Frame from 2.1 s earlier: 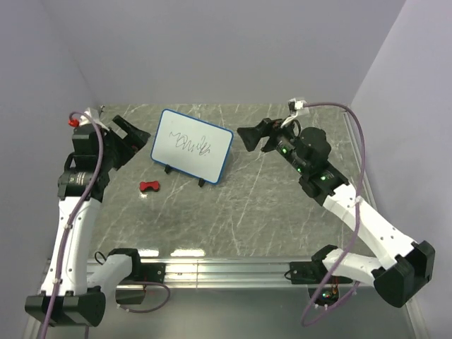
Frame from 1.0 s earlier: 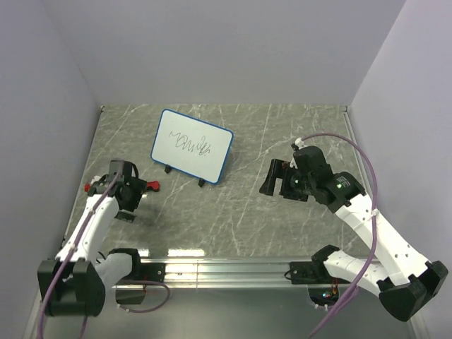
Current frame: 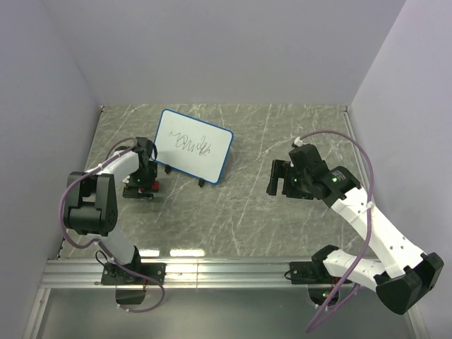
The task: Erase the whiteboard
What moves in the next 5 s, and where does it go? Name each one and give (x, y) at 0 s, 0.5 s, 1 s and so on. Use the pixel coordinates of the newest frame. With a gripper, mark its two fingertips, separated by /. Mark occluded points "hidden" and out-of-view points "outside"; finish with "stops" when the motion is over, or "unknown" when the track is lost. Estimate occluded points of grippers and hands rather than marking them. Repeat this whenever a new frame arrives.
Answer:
red bone-shaped eraser: (149, 186) (149, 186) (153, 181) (180, 159) (197, 162) (193, 168) (203, 166) (206, 157) (205, 149) (191, 149) (196, 149)
robot's left gripper: (151, 199)/(154, 178) (153, 191)/(154, 185) (150, 188)/(152, 181) (184, 161)/(190, 156) (197, 165)/(204, 161) (189, 182)/(196, 178) (204, 173)/(212, 171) (210, 153)/(217, 150) (207, 155)/(213, 152) (189, 158)/(194, 154) (199, 156)/(205, 153)
robot's right gripper: (269, 190)/(293, 193) (271, 189)/(296, 191) (264, 184)/(287, 185) (232, 152)/(252, 154) (223, 139)/(241, 143) (219, 133)/(230, 136) (218, 140)/(223, 141) (219, 145)/(223, 145) (219, 148)/(223, 149) stops

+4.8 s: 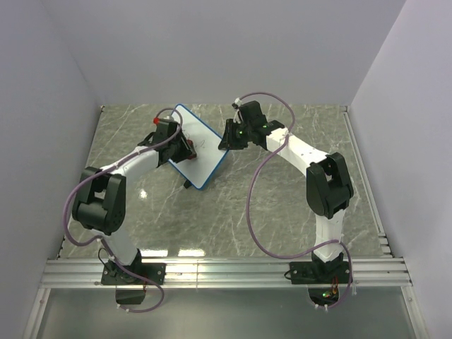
red bone-shaped eraser: (189, 149) (210, 150) (182, 154) (186, 146) (198, 141) (174, 139) (193, 127) (176, 131) (178, 124) (186, 117) (186, 115)
robot's left gripper: (190, 157)/(196, 154) (211, 156)/(217, 153) (184, 160)/(189, 156) (186, 149)/(192, 146) (201, 147)/(207, 144) (174, 147)/(180, 143) (196, 134)/(201, 131) (180, 134)/(185, 130) (176, 134)/(181, 130) (189, 122)/(194, 119) (189, 121)/(193, 118)
robot's right gripper: (219, 148)/(223, 149) (220, 149)/(225, 150) (219, 149)/(223, 150) (219, 153)/(222, 153) (220, 154)/(223, 154) (219, 155)/(222, 155) (218, 156)/(221, 156) (217, 157)/(220, 157) stops

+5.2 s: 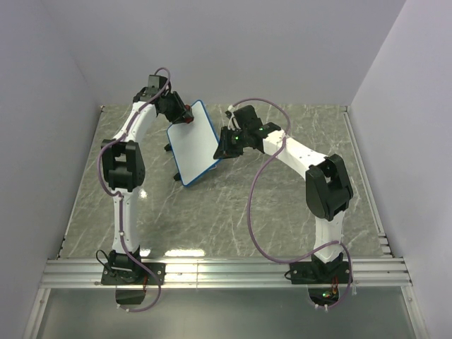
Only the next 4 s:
red bone-shaped eraser: (186, 114) (184, 116) (189, 118) (174, 122) (150, 147) (146, 179) (148, 188) stops
robot's left gripper: (188, 121)/(192, 117) (185, 123)/(190, 119) (194, 125)/(199, 122) (173, 122)/(178, 118) (151, 150)/(156, 146) (143, 188)/(150, 184) (133, 195)/(150, 184) (121, 158)/(139, 144) (127, 136)/(143, 124)
robot's right gripper: (215, 158)/(217, 159) (214, 158)/(217, 159) (214, 160)/(217, 160) (214, 160)/(217, 161) (206, 162)/(221, 163) (227, 151)/(243, 151) (240, 180)/(257, 180) (249, 188)/(264, 186) (256, 207)/(268, 202)

